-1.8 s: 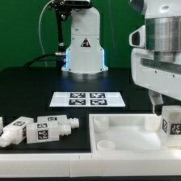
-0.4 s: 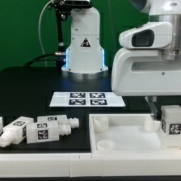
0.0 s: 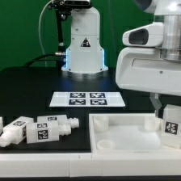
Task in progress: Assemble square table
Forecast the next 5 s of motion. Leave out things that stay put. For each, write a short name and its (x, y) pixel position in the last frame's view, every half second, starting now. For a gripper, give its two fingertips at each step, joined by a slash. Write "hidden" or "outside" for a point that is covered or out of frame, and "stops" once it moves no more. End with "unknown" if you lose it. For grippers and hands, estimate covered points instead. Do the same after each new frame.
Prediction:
gripper: (165, 118)/outside (167, 117)/(179, 123) (162, 115)/outside (157, 115)/outside (154, 119)/outside (164, 119)/outside (166, 118)/outside (172, 118)/(179, 124) (177, 119)/(177, 125) (176, 117)/(178, 127) (171, 115)/outside

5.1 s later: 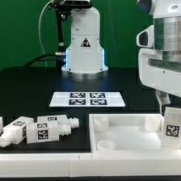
gripper: (169, 115)/outside (156, 118)/outside (163, 119)/(179, 123) (164, 117)/(173, 123) (166, 116)/(168, 123) (162, 106)/(170, 118) (157, 94)/(168, 105) (152, 95)/(166, 105) (120, 92)/(142, 99) (95, 93)/(122, 98) (70, 93)/(100, 98)

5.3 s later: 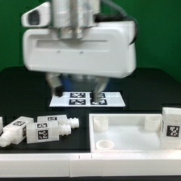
gripper: (53, 98)/(85, 102) (20, 103)/(51, 107) (3, 105)/(32, 109) (1, 116)/(29, 122) (10, 120)/(38, 127) outside/(22, 124) outside/(19, 128) (2, 122)/(23, 131) (8, 124)/(30, 132) (6, 127)/(26, 136) (10, 130)/(23, 136)

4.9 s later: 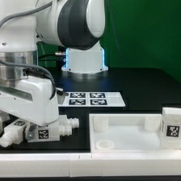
white table leg with tags: (17, 131) (19, 132) (18, 114) (21, 101) (30, 103) (36, 101) (41, 99) (42, 99) (46, 100) (47, 102) (48, 103)
white table leg with tags: (48, 132) (59, 134) (62, 135) stops
white table leg with tags: (57, 124) (62, 123) stops
gripper: (8, 129)/(25, 137) (12, 131)/(21, 135) (6, 105)/(16, 107) (10, 101)/(17, 104) (28, 102)/(26, 106) (32, 100)/(26, 105) (42, 98)/(32, 102) (43, 96)/(32, 100) (47, 97)/(37, 101) (48, 97)/(38, 102) (51, 99)/(41, 104)

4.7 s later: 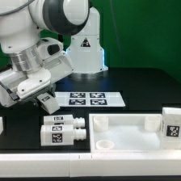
white table leg with tags: (48, 103) (49, 103) (50, 104) stops
gripper: (49, 99)/(40, 104) (51, 99)/(41, 105) (56, 93)/(37, 106) (54, 81)/(44, 98) (51, 81)/(50, 96) (52, 84)/(68, 92) (46, 86)/(70, 87) (44, 88)/(71, 85) (42, 88)/(68, 83) (43, 90)/(69, 86) (41, 100)/(65, 94)

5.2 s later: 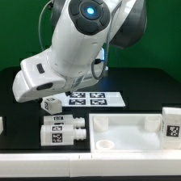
white table leg with tags: (51, 104) (51, 104) (51, 104) (51, 104) (56, 101) (68, 93) (80, 84) (89, 79) (90, 78) (85, 79) (94, 92)
gripper: (40, 100)/(64, 94) (37, 100)/(62, 98) (38, 100)/(63, 99) (39, 103)/(64, 103) (46, 103)/(57, 103) (64, 82)/(76, 83) (66, 82)/(79, 83) (85, 69)/(100, 70) (83, 72)/(99, 73) (77, 71)/(94, 73) (81, 80)/(99, 82)

